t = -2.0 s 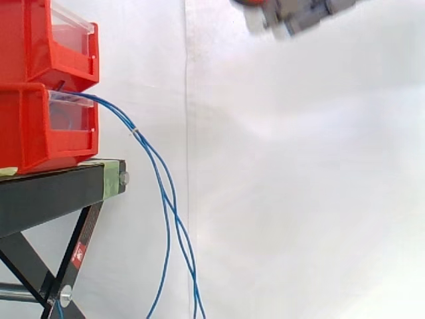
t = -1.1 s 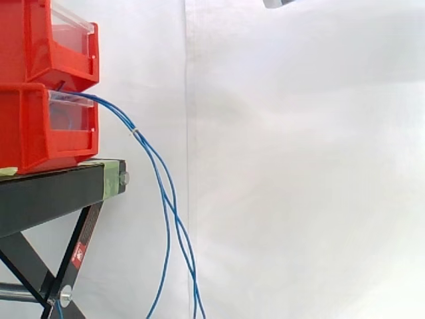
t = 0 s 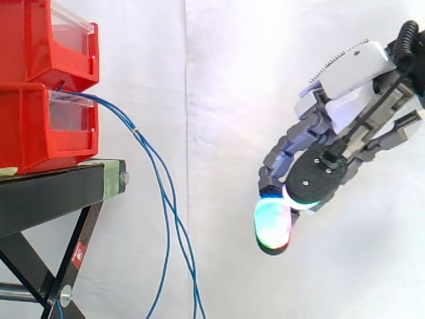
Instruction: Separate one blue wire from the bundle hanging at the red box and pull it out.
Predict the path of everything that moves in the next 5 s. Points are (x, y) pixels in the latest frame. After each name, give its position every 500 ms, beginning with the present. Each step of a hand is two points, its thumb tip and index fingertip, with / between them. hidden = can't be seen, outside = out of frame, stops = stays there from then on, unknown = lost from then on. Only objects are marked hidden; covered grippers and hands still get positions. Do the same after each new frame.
five-fingered robot hand: (294, 201)/(272, 245) (262, 210)/(241, 247) (187, 200)/(174, 230) (151, 161)/(141, 195) (130, 130)/(121, 172) (121, 112)/(118, 156) (119, 109)/(123, 149) (119, 111)/(124, 148) (118, 126)/(126, 161) (110, 123)/(112, 162) (106, 113)/(104, 157)

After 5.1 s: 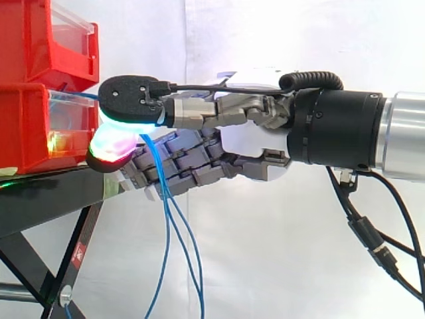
bundle of blue wires: (167, 191) (162, 193) (164, 192) (161, 192) (158, 193) (151, 194) (162, 185) (185, 172) (213, 161) (215, 147) (249, 124)
five-fingered robot hand: (106, 110)/(103, 156) (118, 114)/(116, 158) (123, 108)/(117, 150) (122, 108)/(113, 144) (121, 112)/(112, 149) (118, 124)/(105, 159) (126, 109)/(109, 145) (142, 86)/(121, 122) (151, 76)/(128, 113) (154, 57)/(125, 88) (157, 46)/(126, 74)

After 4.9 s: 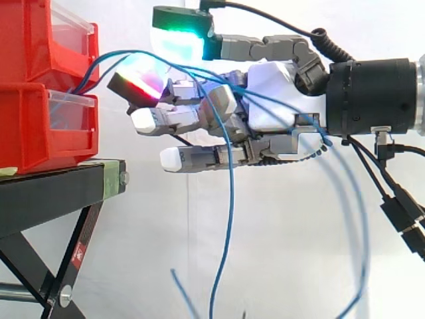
bundle of blue wires: (250, 122) (240, 132) (225, 149) (254, 146) (253, 148) (228, 152) (252, 148) (278, 145) (282, 143) (287, 142) (290, 130)
five-fingered robot hand: (157, 45)/(126, 73) (157, 49)/(127, 78) (157, 52)/(127, 80) (158, 53)/(127, 81) (158, 54)/(127, 82) (158, 54)/(127, 82) (157, 54)/(127, 82) (159, 54)/(131, 84) (163, 56)/(136, 87) (166, 58)/(141, 90) (164, 54)/(146, 89)

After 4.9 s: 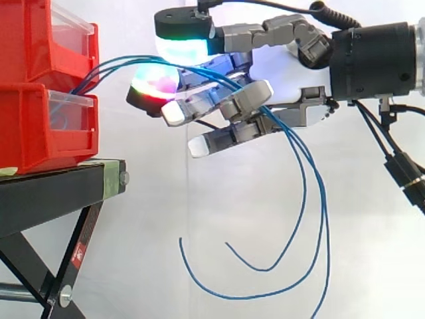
bundle of blue wires: (287, 131) (303, 122) (307, 110) (309, 101) (309, 103) (308, 107) (308, 107) (308, 106) (310, 107) (311, 108) (314, 108)
five-fingered robot hand: (163, 51)/(143, 86) (168, 52)/(156, 88) (170, 30)/(159, 67) (170, 16)/(159, 52) (170, 16)/(158, 50) (174, 20)/(160, 53) (173, 8)/(161, 52) (173, 5)/(164, 50) (173, 4)/(166, 49) (174, 4)/(168, 48) (174, 4)/(170, 47)

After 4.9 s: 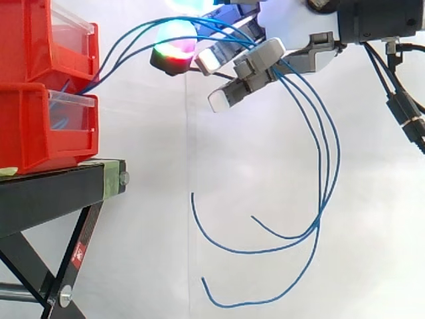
five-fingered robot hand: (174, 4)/(169, 48) (174, 3)/(170, 47) (171, 3)/(169, 45) (173, 2)/(169, 44) (174, 0)/(169, 44) (173, 6)/(171, 45) (172, 11)/(174, 46) (176, 15)/(174, 46) (177, 3)/(175, 45) (174, 5)/(176, 45) (172, 12)/(177, 45)

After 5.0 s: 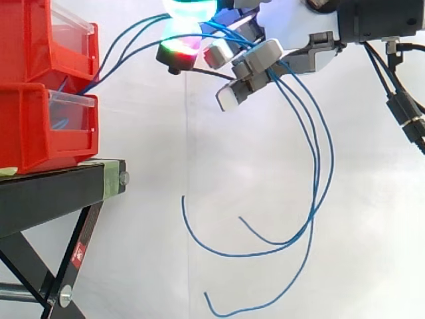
bundle of blue wires: (307, 112) (307, 112) (311, 111) (305, 113) (300, 115) (298, 116) (301, 116) (305, 116) (297, 117) (292, 118) (297, 116)
five-fingered robot hand: (172, 12)/(177, 45) (174, 0)/(175, 45) (174, 0)/(175, 45) (173, 5)/(175, 46) (172, 11)/(175, 48) (174, 15)/(173, 50) (173, 8)/(173, 50) (172, 9)/(173, 50) (178, 25)/(169, 51) (179, 26)/(167, 53) (173, 11)/(169, 53)

